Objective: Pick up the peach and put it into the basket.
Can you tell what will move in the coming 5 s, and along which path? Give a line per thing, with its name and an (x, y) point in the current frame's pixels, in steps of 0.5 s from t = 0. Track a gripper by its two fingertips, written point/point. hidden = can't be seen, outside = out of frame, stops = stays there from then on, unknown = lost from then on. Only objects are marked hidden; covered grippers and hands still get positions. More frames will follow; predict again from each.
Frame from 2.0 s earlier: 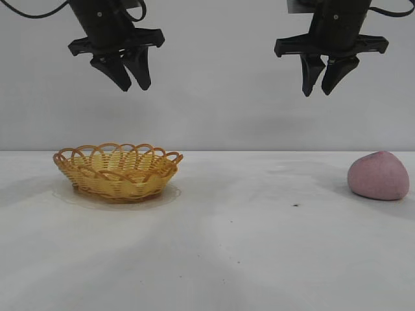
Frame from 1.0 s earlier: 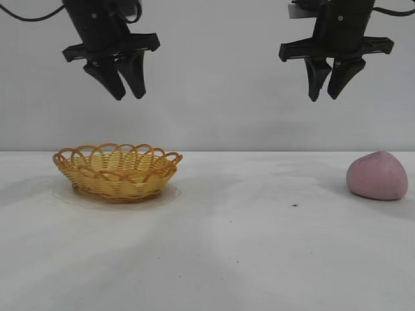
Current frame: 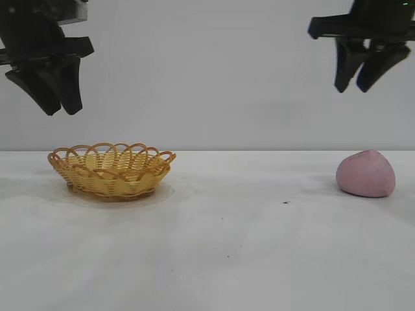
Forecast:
yellow wicker basket: (111, 172) (109, 172) (109, 172) (111, 172) (111, 172) (135, 170) (195, 170) (196, 174) (192, 175) stops
left gripper: (51, 115)/(73, 114) (49, 132)/(71, 131) (51, 153)/(71, 151) (55, 157)/(65, 159) (56, 157)/(64, 159) (75, 156)/(82, 154) (126, 161)/(133, 159) (123, 171)/(130, 165) (118, 174)/(131, 165) (111, 149)/(141, 134) (60, 107)/(89, 100)
right gripper: (340, 92)/(364, 91) (352, 93)/(376, 92) (352, 93)/(376, 92) (351, 93)/(375, 92) (351, 93)/(375, 92) (351, 93)/(375, 92) (349, 91)/(373, 91) (348, 91)/(372, 91) (346, 90)/(371, 91) (346, 90)/(371, 91) (351, 96)/(375, 96)

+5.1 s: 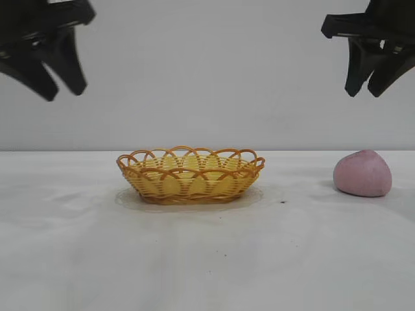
pink peach: (362, 174) (362, 174) (362, 174) (362, 174) (362, 174) (362, 174) (362, 174) (361, 175) (324, 150) (247, 105) (191, 126)
right gripper: (352, 97)/(376, 97) (352, 97)/(377, 97) (351, 100)/(375, 100) (348, 108)/(373, 108) (348, 110)/(373, 111) (350, 113)/(374, 113) (356, 130)/(381, 130) (360, 161)/(384, 160) (327, 142)/(338, 141) (249, 90)/(257, 90) (191, 112)/(204, 110)

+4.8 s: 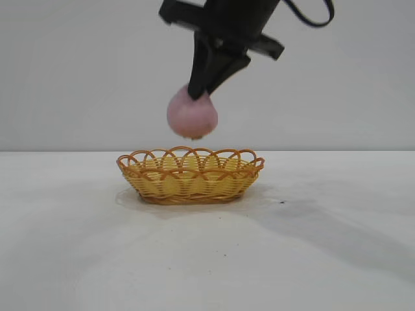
pink peach: (192, 113) (188, 156) (190, 168) stops
right gripper: (193, 98)/(205, 96) (188, 140)/(201, 140) (180, 84)/(220, 89) outside outside outside outside outside outside outside outside

